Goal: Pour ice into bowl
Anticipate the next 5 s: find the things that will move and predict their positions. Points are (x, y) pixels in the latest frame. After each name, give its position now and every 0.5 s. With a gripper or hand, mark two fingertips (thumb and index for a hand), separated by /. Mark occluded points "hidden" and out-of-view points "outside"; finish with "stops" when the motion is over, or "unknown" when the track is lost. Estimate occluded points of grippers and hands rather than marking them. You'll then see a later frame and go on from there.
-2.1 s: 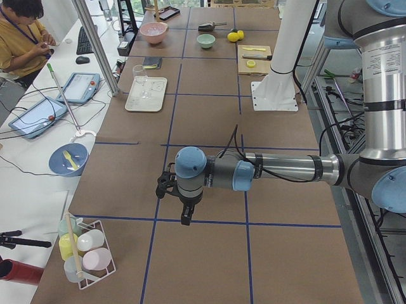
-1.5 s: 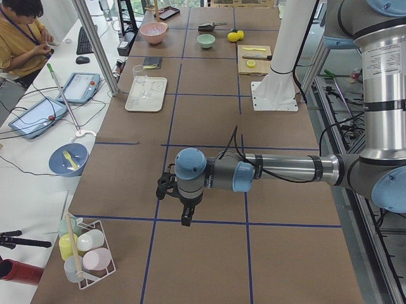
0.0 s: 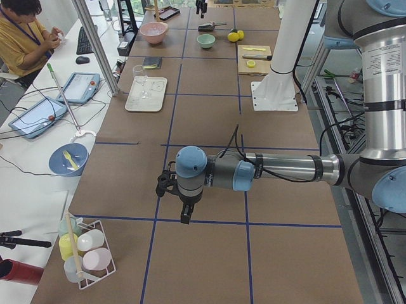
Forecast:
light green bowl: (206, 41) (206, 41) (206, 41) (206, 41) (206, 42) (202, 45) (199, 48) (197, 64) (195, 84) (193, 101) (197, 108)
hand on the right: (56, 34)/(62, 35) (56, 34)/(62, 36) (56, 35)/(62, 36) (56, 35)/(62, 37) (56, 35)/(62, 37) (56, 35)/(61, 37) (56, 35)/(61, 37) (55, 35)/(61, 37) (54, 34)/(60, 37) (52, 32)/(57, 34) (51, 29)/(55, 28)
robot's right gripper: (202, 18)/(197, 14) (205, 31)/(201, 27) (206, 37)/(202, 31) (206, 39)/(202, 34) (204, 38)/(203, 38) (201, 38)/(201, 38) (197, 44)/(197, 44) (196, 59)/(196, 59) (195, 77)/(196, 76) (194, 96)/(194, 96) (200, 104)/(200, 103)

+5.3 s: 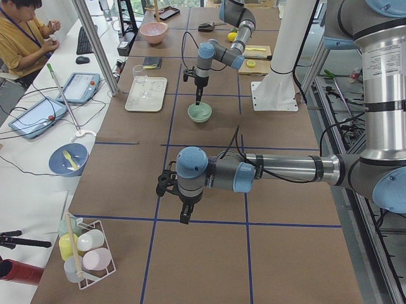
hand on the left: (55, 41)/(59, 43) (53, 43)/(57, 45) (51, 45)/(55, 47) (52, 43)/(56, 45) (52, 42)/(57, 44) (52, 42)/(57, 44) (52, 42)/(56, 45) (51, 43)/(55, 45) (45, 49)/(49, 53) (38, 56)/(42, 61) (42, 58)/(45, 64)
hand on the right: (51, 27)/(54, 23) (44, 20)/(45, 17) (39, 15)/(38, 11) (44, 23)/(45, 23) (49, 32)/(52, 34) (60, 31)/(64, 34) (75, 24)/(81, 25) (91, 17)/(97, 17) (84, 22)/(91, 20) (74, 28)/(81, 24) (61, 23)/(65, 19)
robot's left gripper: (186, 219)/(193, 197) (182, 217)/(190, 195) (172, 209)/(183, 189) (159, 196)/(172, 177) (146, 173)/(161, 158) (172, 162)/(183, 146) (193, 172)/(198, 154) (206, 172)/(208, 155) (207, 181)/(208, 165) (202, 183)/(204, 167) (201, 183)/(203, 168)
robot's right gripper: (196, 103)/(197, 99) (181, 79)/(182, 71) (180, 40)/(178, 34) (187, 15)/(184, 9) (194, 9)/(191, 3) stops

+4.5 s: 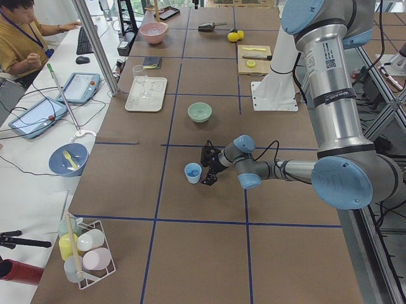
light blue cup: (193, 173) (192, 173) (192, 173) (192, 173) (191, 173) (190, 172) (188, 172) (184, 165) (179, 154) (174, 141) (171, 131)
hand on the left: (38, 56)/(41, 61) (42, 58)/(45, 64) (46, 61)/(49, 67) (49, 63)/(53, 70) stops
hand on the right: (74, 28)/(81, 25) (60, 23)/(64, 18) (47, 18)/(48, 12) (33, 13)/(31, 6) (34, 16)/(32, 9) (35, 18)/(33, 12) (44, 48)/(45, 50) (47, 60)/(50, 64) stops
robot's left gripper: (202, 183)/(204, 167) (201, 183)/(203, 168) (198, 184)/(199, 169) (193, 184)/(194, 169) (192, 183)/(193, 168) (189, 183)/(191, 168) (187, 182)/(189, 167) (185, 177)/(187, 166) (176, 163)/(180, 152) (168, 144)/(174, 137) (162, 128)/(168, 122)

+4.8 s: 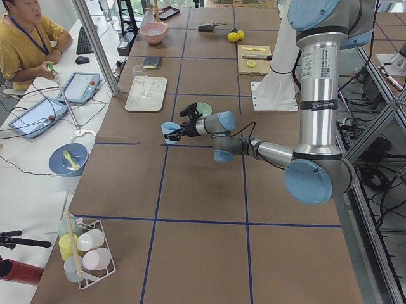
light blue cup: (171, 133) (172, 127) (173, 121) (175, 116) (181, 112) (187, 109) (188, 108) (190, 108) (192, 108) stops
hand on the right: (48, 60)/(51, 64) (48, 60)/(51, 64) (48, 60)/(51, 64) (46, 53)/(48, 56) (40, 27)/(40, 24) (36, 9)/(34, 3) stops
robot's left gripper: (164, 136)/(171, 129) (159, 123)/(166, 117) (162, 119)/(168, 117) (170, 115)/(176, 116) (178, 108)/(183, 113) (182, 106)/(187, 112) (184, 104)/(187, 112) (186, 103)/(190, 112) stops

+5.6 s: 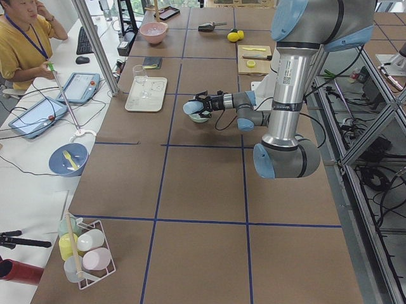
light blue cup: (193, 107) (194, 103) (195, 98) (196, 95) (198, 96) (197, 106) (191, 132) (186, 151) (185, 162) (183, 172) (186, 173)
robot's left gripper: (189, 102)/(191, 113) (189, 100)/(191, 111) (190, 94)/(193, 103) (192, 92)/(197, 96) (193, 94)/(199, 90) (191, 107)/(196, 101) (184, 136)/(189, 129) (183, 164)/(186, 153) (179, 178)/(181, 166) (180, 180)/(181, 168) (183, 182)/(184, 171)

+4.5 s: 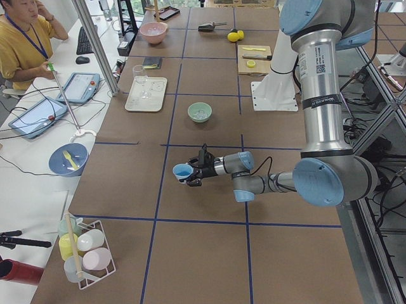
hand on the right: (37, 9)/(35, 3) (37, 9)/(35, 3) (37, 9)/(35, 3) (37, 9)/(35, 3) (37, 9)/(35, 3) (37, 9)/(35, 3) (37, 10)/(35, 3) (36, 10)/(33, 4) (37, 16)/(35, 11) (41, 34)/(41, 33) (45, 52)/(48, 54)
robot's left gripper: (180, 180)/(181, 168) (183, 182)/(185, 171) (186, 181)/(188, 170) (187, 181)/(190, 165) (187, 172)/(192, 157) (180, 169)/(187, 155) (173, 171)/(182, 157) (150, 180)/(164, 168) (133, 202)/(149, 186) (157, 222)/(166, 199) (169, 226)/(176, 201)

